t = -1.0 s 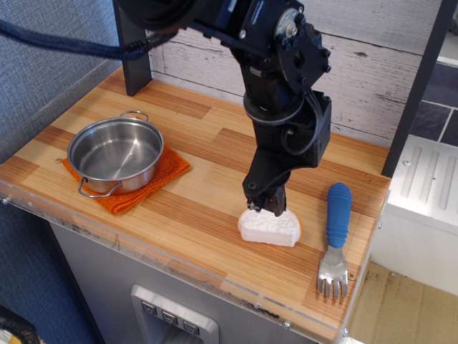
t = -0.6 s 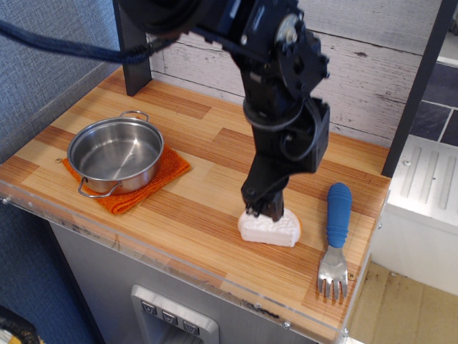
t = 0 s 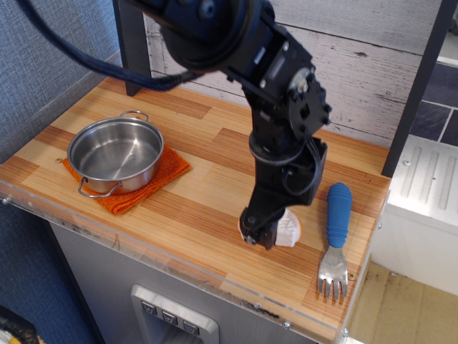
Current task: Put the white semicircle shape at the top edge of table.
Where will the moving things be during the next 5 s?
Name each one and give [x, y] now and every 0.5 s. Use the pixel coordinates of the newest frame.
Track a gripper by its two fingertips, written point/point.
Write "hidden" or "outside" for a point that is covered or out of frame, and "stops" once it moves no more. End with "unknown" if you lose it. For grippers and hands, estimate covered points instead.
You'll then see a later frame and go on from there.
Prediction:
white semicircle toy bread: [270, 226] [270, 226] [276, 219] [279, 196] [295, 153] [306, 144] [308, 156] stops
black robot gripper: [262, 245]/[288, 193] [269, 252]/[291, 204] [278, 247]/[290, 212] [282, 222]/[294, 190] [299, 178]/[308, 148] [309, 168]/[317, 140] [311, 178]/[319, 151] [307, 181]/[325, 146] [306, 181]/[326, 144] [312, 161]/[333, 123] [319, 140]/[341, 102]

